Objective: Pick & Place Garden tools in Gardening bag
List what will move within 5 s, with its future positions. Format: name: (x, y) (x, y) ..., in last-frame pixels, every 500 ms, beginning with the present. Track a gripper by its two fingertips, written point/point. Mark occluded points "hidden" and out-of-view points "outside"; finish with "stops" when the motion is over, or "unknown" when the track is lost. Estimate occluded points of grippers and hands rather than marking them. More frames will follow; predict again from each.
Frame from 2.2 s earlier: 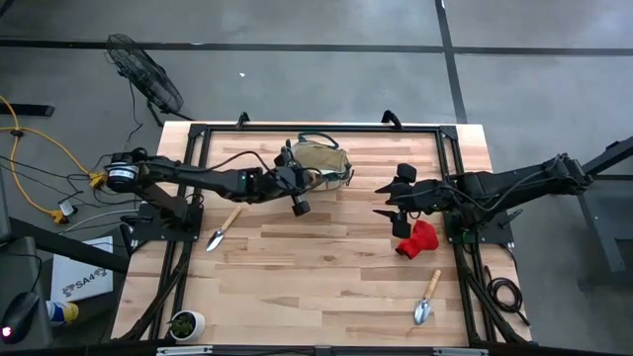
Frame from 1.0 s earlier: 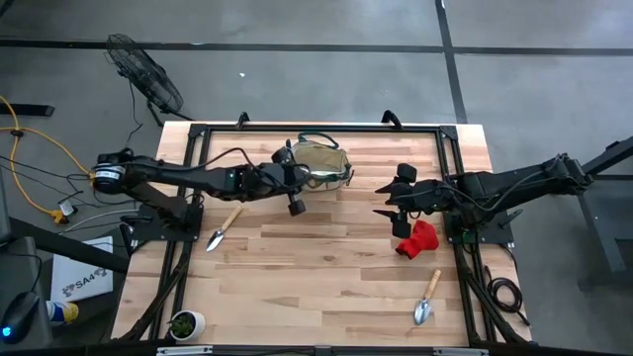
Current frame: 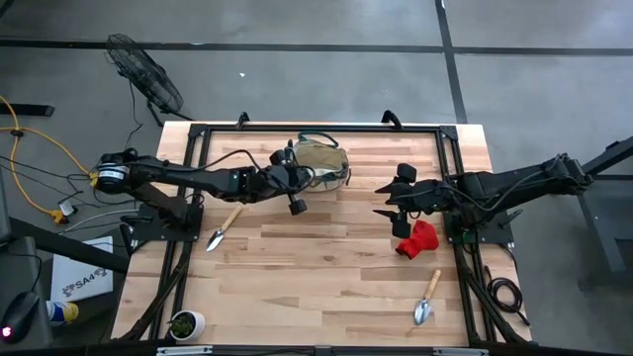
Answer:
red glove: (417, 239) (417, 239) (417, 239) (417, 239) hidden hidden hidden (370, 220) (358, 213) (362, 226) (362, 230)
robot's left gripper: (310, 175)/(310, 175) (308, 168)/(308, 168) (296, 185)/(296, 185) (292, 192)/(292, 192) (293, 193)/(293, 193) (293, 194)/(293, 194) (293, 195)/(293, 195) (309, 198)/(309, 199) (321, 192)/(325, 209) (336, 196)/(333, 218) (346, 212)/(339, 233)
robot's right gripper: (373, 210)/(375, 193) (374, 210)/(376, 193) (400, 222)/(403, 207) (415, 247)/(412, 232) (417, 249)/(414, 234) (416, 248)/(414, 237) (400, 243)/(400, 241) (365, 221)/(365, 220) (357, 222)/(356, 221) (373, 235)/(372, 234) (367, 229)/(366, 228)

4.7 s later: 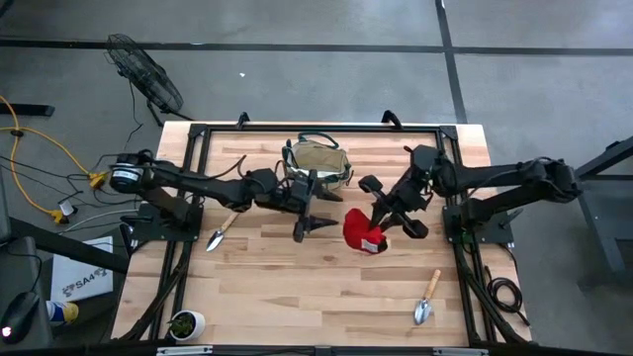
red glove: (364, 231) (361, 228) (354, 224) (350, 222) (346, 217) (344, 205) (340, 186) (331, 165) (323, 149) (318, 144) (318, 145)
robot's left gripper: (343, 200)/(339, 222) (346, 216)/(337, 236) (346, 213)/(337, 234) (346, 214)/(339, 231) (344, 217)/(344, 218) (345, 205)/(345, 205) (331, 182)/(332, 182) (318, 160)/(318, 161) (311, 145)/(311, 145) (305, 141)/(305, 141) (305, 142)/(306, 142)
robot's right gripper: (371, 235)/(370, 234) (368, 230)/(367, 229) (361, 227)/(360, 225) (349, 219)/(348, 218) (347, 218)/(346, 217) (345, 204)/(338, 193) (355, 181)/(354, 166) (358, 182)/(357, 168) stops

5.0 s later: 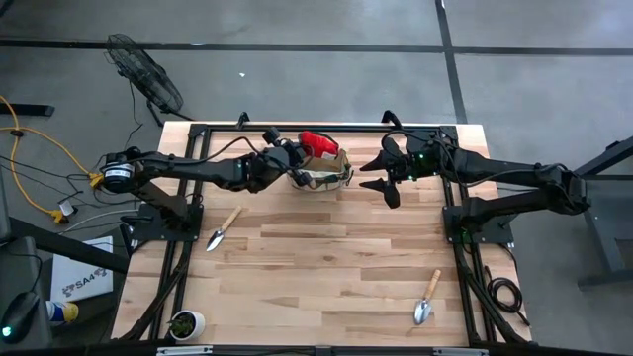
red glove: (318, 145) (320, 149) (319, 151) (319, 166) (319, 166) (318, 166) (318, 166) (317, 165) (316, 164) (315, 167) (315, 175)
wooden-handled garden tool: (313, 183) (313, 183) (313, 183) (313, 183) (313, 183) (313, 183) (313, 183) (313, 182) (316, 181) (316, 186) (314, 201)
robot's left gripper: (305, 142)/(306, 142) (309, 146)/(309, 146) (305, 144)/(310, 151) (297, 136)/(306, 148) (263, 134)/(274, 144) (252, 136)/(262, 146) (255, 137)/(265, 146) (256, 138)/(266, 148) (258, 140)/(268, 149) stops
robot's right gripper: (359, 183)/(360, 169) (360, 183)/(360, 170) (361, 185)/(361, 172) (362, 186)/(362, 173) (360, 200)/(361, 187) (352, 199)/(357, 187) (343, 190)/(349, 180) (338, 178)/(346, 169) (340, 173)/(343, 170) (341, 174)/(341, 174) (340, 193)/(340, 192)

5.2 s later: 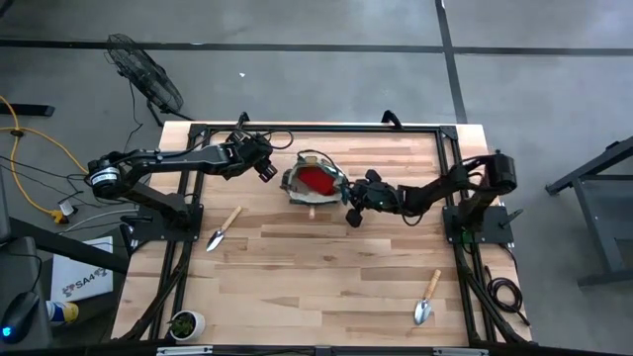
red glove: (315, 180) (326, 186) (327, 188) (329, 189) (329, 191) (328, 195) (328, 195) (332, 193) (338, 190) stops
beige and green gardening bag: (315, 181) (322, 184) (324, 185) (325, 187) (326, 188) (326, 192) (328, 194) (332, 192) (338, 189) stops
wooden-handled garden tool: (313, 210) (320, 203) (321, 204) (321, 206) (321, 208) (325, 213) (338, 210) (349, 204) (357, 197) stops
robot's left gripper: (257, 144)/(266, 154) (261, 148)/(270, 158) (273, 149)/(280, 159) (280, 147)/(285, 155) (287, 150)/(287, 150) (298, 162)/(298, 162) (301, 182)/(301, 182) (311, 194)/(311, 194) (316, 203)/(316, 203) stops
robot's right gripper: (341, 194)/(341, 194) (352, 196)/(352, 196) (354, 201)/(354, 201) (353, 205)/(353, 205) (353, 206)/(353, 205) (353, 206)/(353, 206) (355, 194)/(355, 194) (357, 183)/(357, 183) (360, 175)/(360, 175) (361, 176)/(361, 175) (363, 182)/(368, 173)

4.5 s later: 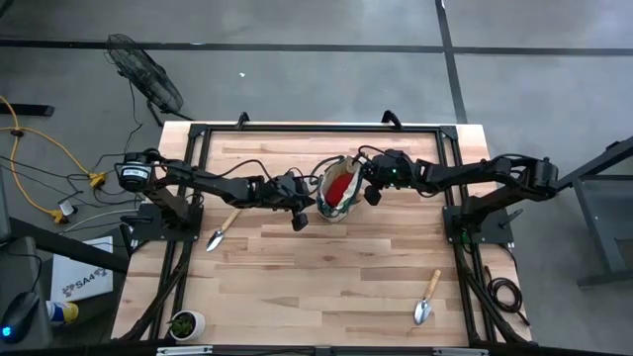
red glove: (338, 190) (339, 190) (339, 191) (339, 191) (339, 191) (339, 191) (339, 191) (342, 193) (344, 195) (348, 193) (354, 189)
beige and green gardening bag: (338, 189) (339, 189) (340, 189) (340, 189) (340, 189) (340, 189) (340, 189) (343, 191) (347, 194) (352, 191) (358, 187)
wooden-handled garden tool: (357, 198) (359, 198) (361, 198) (363, 199) (363, 199) (363, 199) (363, 199) (368, 199) (373, 198) (378, 187) (384, 174)
robot's left gripper: (315, 201)/(315, 201) (313, 200)/(313, 200) (300, 185)/(300, 185) (295, 168)/(295, 168) (303, 165)/(303, 165) (310, 169)/(310, 169) (318, 173)/(318, 173) (322, 190)/(322, 190) (324, 206)/(324, 206) (330, 215)/(330, 215) (330, 217)/(330, 217)
robot's right gripper: (361, 176)/(361, 175) (363, 182)/(368, 173) (381, 195)/(386, 187) (375, 216)/(375, 215) (355, 227)/(355, 227) (329, 236)/(329, 236) (326, 230)/(326, 229) (333, 226)/(333, 226) (343, 232)/(343, 232) (354, 225)/(354, 225) (376, 213)/(376, 212)

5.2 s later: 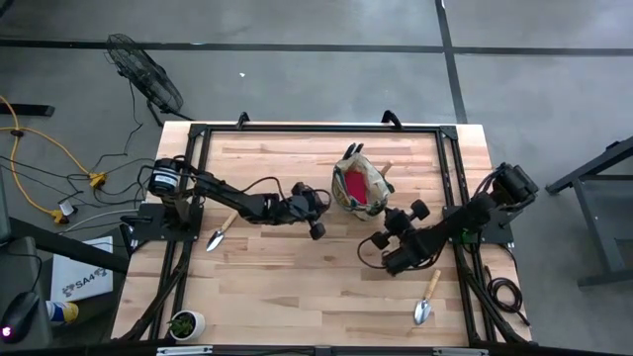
robot's left gripper: (329, 206)/(329, 206) (319, 181)/(319, 181) (321, 164)/(321, 164) (334, 156)/(334, 156) (338, 172)/(338, 172) (337, 191)/(337, 191) (332, 203)/(332, 203) (332, 203)/(332, 203) (331, 203)/(331, 203) (325, 196)/(325, 196) (282, 204)/(282, 204)
robot's right gripper: (385, 208)/(385, 208) (392, 213)/(392, 212) (370, 235)/(370, 235) (366, 232)/(366, 232) (366, 218)/(366, 218) (372, 216)/(372, 216) (373, 212)/(373, 212) (374, 216)/(374, 216) (378, 223)/(378, 223) (381, 230)/(381, 230) (382, 233)/(382, 233)

